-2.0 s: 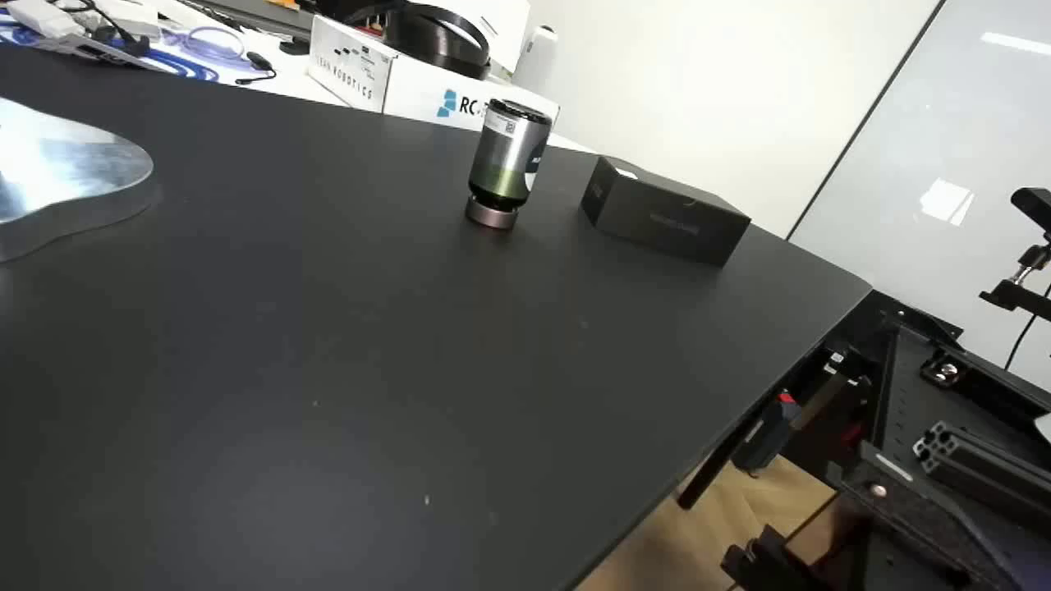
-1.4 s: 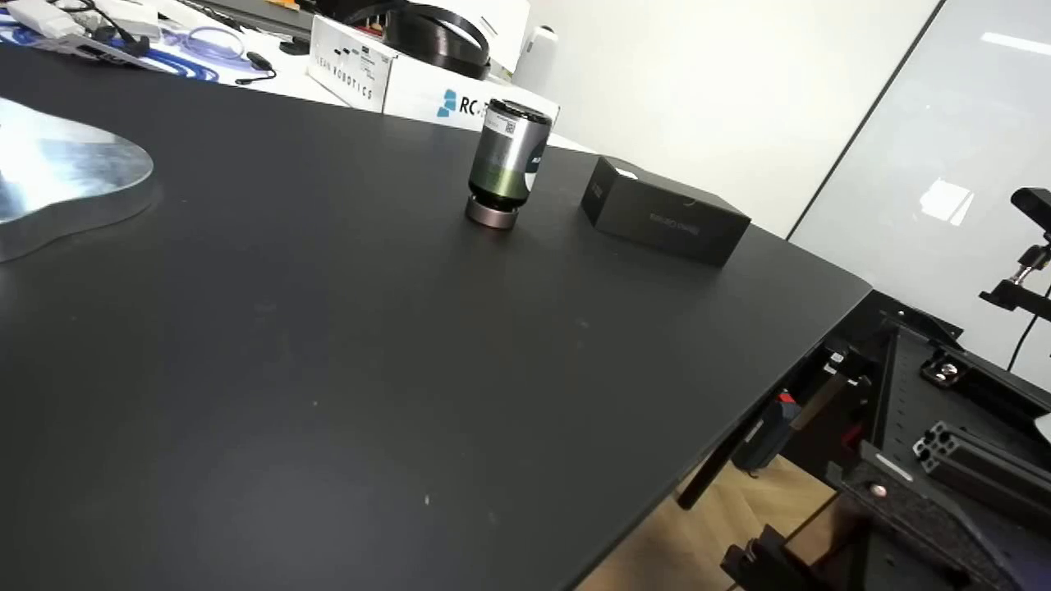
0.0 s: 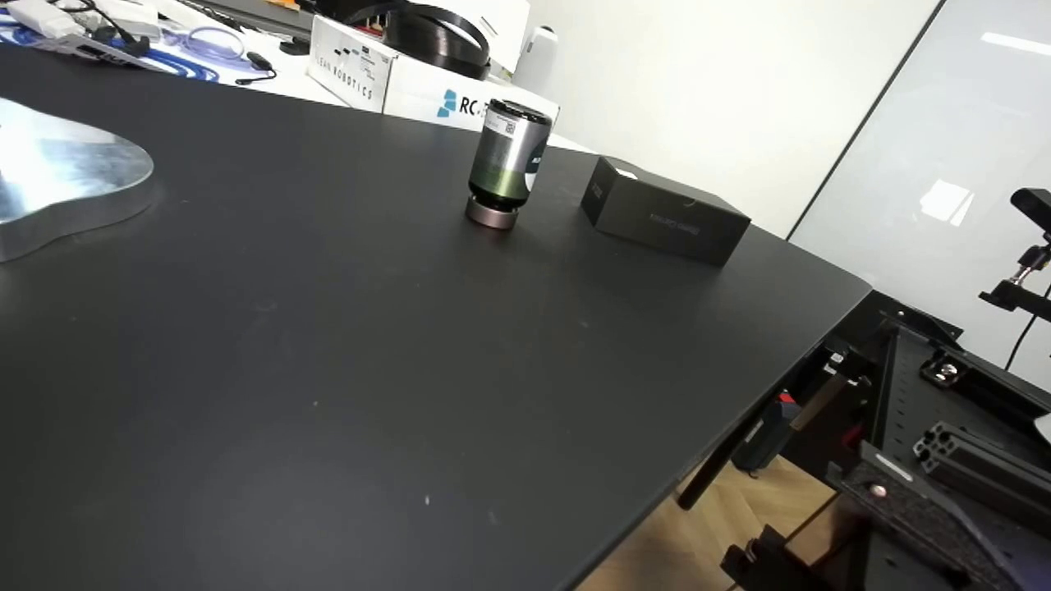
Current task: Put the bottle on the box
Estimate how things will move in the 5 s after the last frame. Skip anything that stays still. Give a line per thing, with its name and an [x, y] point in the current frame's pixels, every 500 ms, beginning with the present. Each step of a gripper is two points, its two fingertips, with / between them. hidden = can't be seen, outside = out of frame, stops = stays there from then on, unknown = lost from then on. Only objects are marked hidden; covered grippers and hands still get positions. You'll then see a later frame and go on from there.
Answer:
gripper: outside outside [577, 52]/[488, 12] [577, 56]/[489, 17] [556, 83]/[473, 44] [549, 117]/[469, 83] [562, 126]/[480, 98] [566, 127]/[483, 100] [569, 130]/[490, 105] [566, 147]/[488, 123] [561, 150]/[484, 124]

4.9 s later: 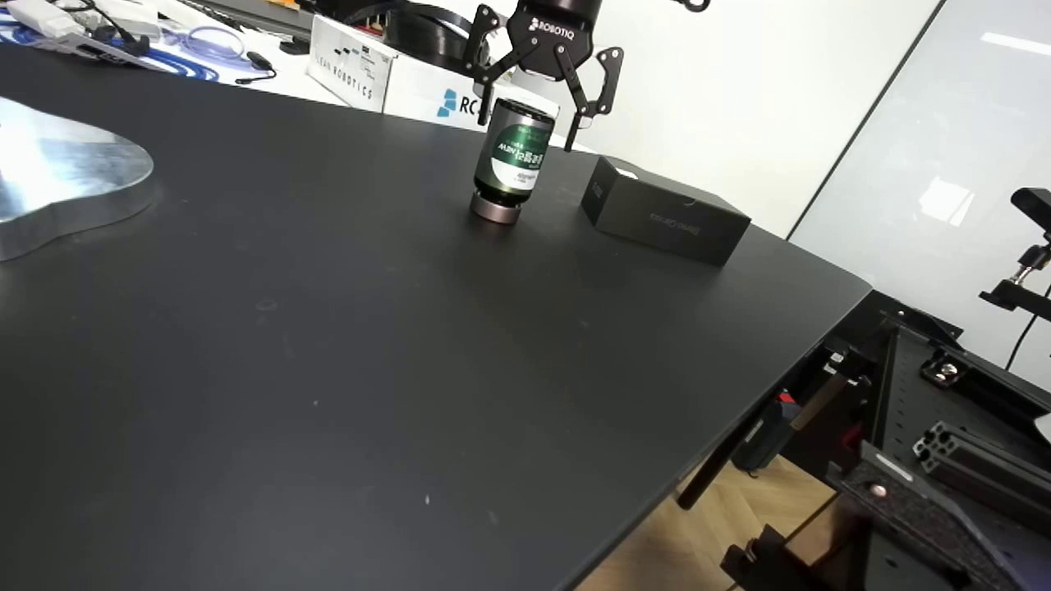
green-labelled dark bottle: [511, 159] [510, 158] [502, 143] [533, 55] [596, 29] [666, 56] [706, 101] [719, 128] [718, 143] stops
gripper: [563, 149]/[485, 124] [556, 151]/[480, 125] [537, 135]/[478, 112] [568, 36]/outside [637, 15]/outside [698, 46]/[648, 21] [738, 104]/[689, 86] [747, 129]/[700, 109] [745, 142]/[700, 121] [754, 137]/[696, 109] [780, 58]/[720, 14]

